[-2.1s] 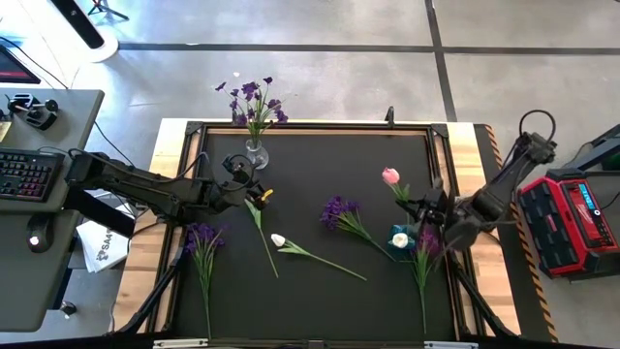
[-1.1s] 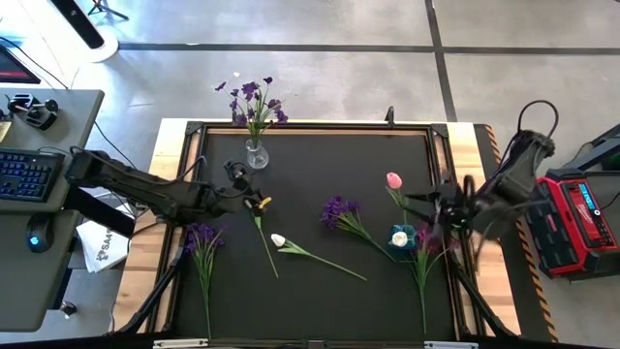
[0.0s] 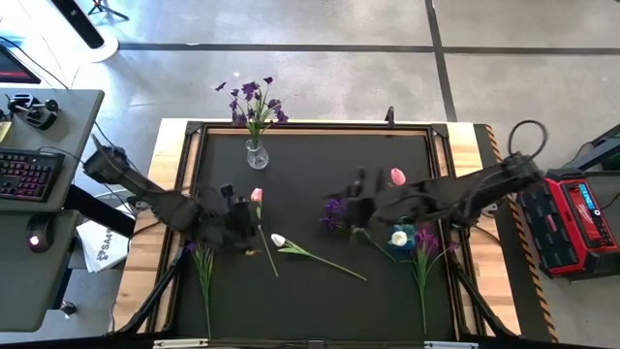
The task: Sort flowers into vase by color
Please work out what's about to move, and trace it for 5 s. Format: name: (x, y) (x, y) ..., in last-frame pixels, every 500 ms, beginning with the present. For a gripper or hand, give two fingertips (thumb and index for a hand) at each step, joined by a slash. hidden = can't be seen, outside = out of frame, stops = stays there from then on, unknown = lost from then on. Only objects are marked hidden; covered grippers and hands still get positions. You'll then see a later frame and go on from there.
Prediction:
purple flower bunch: (204, 260) (204, 260) (204, 260) (206, 260) (212, 259) (220, 247) (229, 211) (229, 163) (232, 164) stops
left gripper: (230, 190)/(257, 207) (211, 236)/(237, 248) (196, 275)/(221, 282) (200, 280)/(218, 282) (205, 277)/(214, 279) (212, 263)/(216, 265) (223, 224)/(227, 226) (228, 175)/(232, 177) stops
right gripper: (340, 194)/(341, 221) (312, 213)/(312, 239) (290, 231)/(289, 254) (292, 237)/(289, 259) (293, 236)/(291, 258) (294, 236)/(292, 258) (295, 233)/(293, 254) (294, 223)/(293, 241) (291, 225)/(290, 243) (290, 228)/(289, 247) (294, 212)/(293, 233)
human hand: outside outside outside outside outside outside outside outside outside (568, 314)/(565, 302) (511, 99)/(502, 93)

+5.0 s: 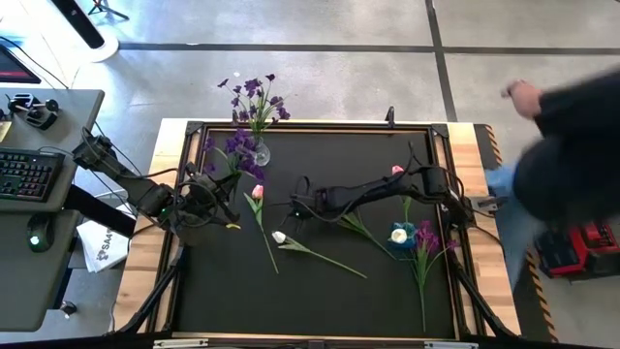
purple flower bunch: (233, 165) (233, 165) (233, 165) (236, 160) (241, 133) (233, 110) (241, 109) (243, 119) (241, 122) stops
left gripper: (232, 175)/(236, 177) (232, 175)/(236, 177) (232, 175)/(236, 177) (234, 172)/(238, 174) (235, 148)/(239, 151) (234, 127)/(238, 131) (242, 121)/(246, 125) (244, 128)/(248, 133) (236, 127)/(244, 140) (228, 126)/(239, 147) (218, 150)/(235, 174)
right gripper: (294, 212)/(293, 233) (294, 213)/(294, 234) (294, 216)/(294, 238) (297, 215)/(296, 236) (297, 212)/(294, 232) (297, 229)/(294, 249) stops
human hand: (511, 99)/(502, 93) (451, 98)/(444, 94) outside outside outside outside outside outside outside outside outside

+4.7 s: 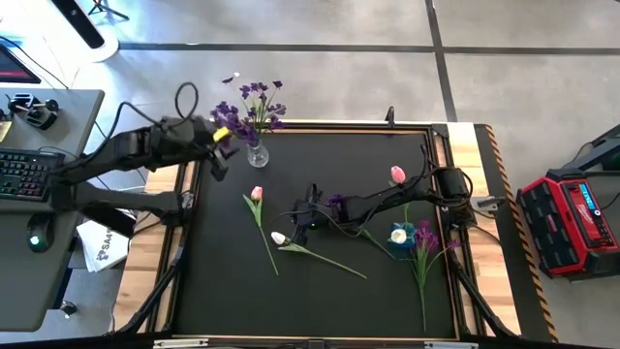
white tulip: (308, 252) (308, 252) (308, 253) (309, 254) (310, 251) (311, 248) (312, 244) (344, 223) (375, 202) (398, 191) (407, 195)
white tulip: (399, 238) (399, 238) (399, 238) (399, 238) (399, 238) (399, 238) (399, 238) (407, 240) (415, 242) (415, 242) (402, 238)
left gripper: (225, 126)/(237, 150) (213, 167)/(234, 190) (212, 197)/(233, 218) (226, 213)/(236, 229) (229, 214)/(239, 229) (233, 214)/(242, 229) (236, 214)/(245, 229) (237, 216)/(246, 231) stops
right gripper: (297, 228)/(294, 247) (299, 233)/(296, 252) (302, 239)/(300, 256) (307, 249)/(305, 258) (308, 247)/(306, 254) (309, 244)/(308, 250) (310, 241)/(309, 246) (344, 223)/(342, 228) (377, 204)/(375, 209) (400, 193)/(398, 198) (407, 194)/(406, 199)

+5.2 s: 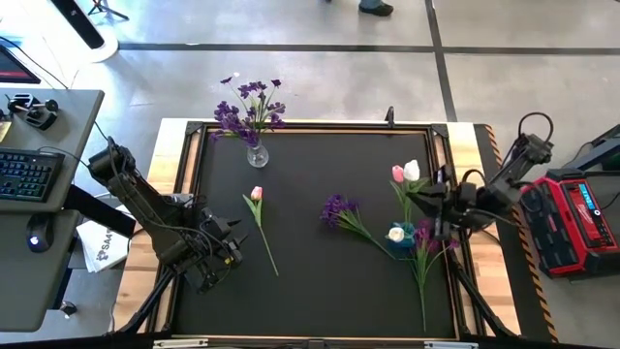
white tulip: (411, 197) (407, 207) stops
purple flower bunch: (351, 221) (351, 221) (351, 221) (351, 221) (351, 221) (351, 221) (351, 221) (351, 221) (349, 224) (339, 228) (313, 223)
white tulip: (397, 237) (397, 237) (397, 237) (393, 244) (389, 251) (386, 259) (394, 249) (403, 238) stops
left gripper: (240, 220)/(248, 235) (240, 220)/(248, 235) (240, 220)/(248, 235) (265, 220)/(269, 239) (291, 221)/(289, 243) (316, 221)/(310, 247) (341, 224)/(334, 247) (367, 228)/(357, 247) (366, 234)/(361, 244) (356, 241)/(353, 245) (327, 239)/(323, 242)
right gripper: (410, 195)/(409, 199) (404, 205)/(403, 208) (406, 205)/(404, 214) (408, 221)/(403, 235) (409, 238)/(401, 256) (411, 254)/(400, 276) (412, 260)/(403, 282) (413, 266)/(407, 287) stops

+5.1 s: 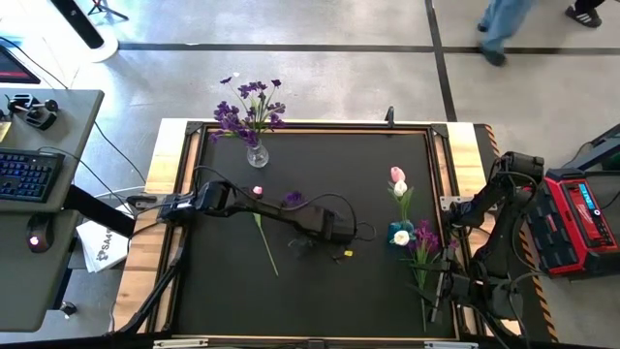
purple flower bunch: (308, 221) (291, 224) (290, 228) (289, 228) (301, 202) (311, 182) (313, 180) (315, 181) (309, 186) (282, 205) (274, 208)
pink tulip: (260, 222) (260, 222) (260, 222) (260, 222) (260, 217) (261, 214) (261, 214) (261, 214) (260, 214) (256, 216) (245, 222)
left gripper: (321, 238)/(317, 241) (312, 235)/(309, 238) (310, 238)/(307, 242) (302, 234)/(299, 238) (310, 210)/(307, 213) (322, 196)/(319, 199) (328, 198)/(323, 203) (335, 198)/(325, 207) (331, 202)/(325, 208) (314, 208)/(311, 213) (301, 212)/(298, 217)

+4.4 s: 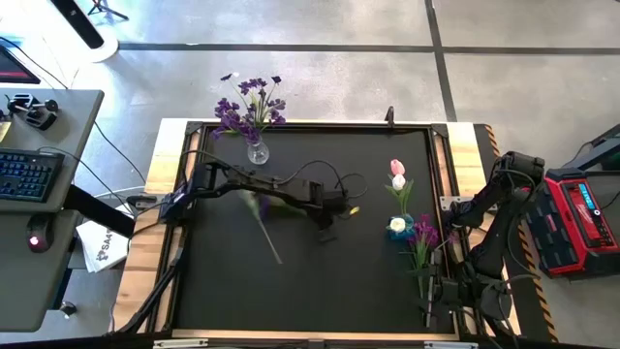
purple flower bunch: (284, 205) (275, 207) (267, 210) (266, 206) (268, 199) (266, 204) (269, 192) (291, 208) (293, 206) stops
pink tulip: (258, 215) (247, 220) (237, 226) stops
left gripper: (317, 207)/(314, 212) (304, 211)/(301, 216) (291, 215)/(287, 220) (288, 214)/(284, 220) (291, 210)/(286, 217) (292, 207)/(285, 219) (284, 209)/(279, 213) (294, 233)/(290, 234) (300, 231)/(290, 232) (306, 229)/(291, 230) (307, 227)/(290, 228)
right gripper: (408, 271)/(403, 293) (408, 271)/(403, 292) (408, 271)/(404, 291) (409, 271)/(406, 284) (410, 269)/(409, 274) stops

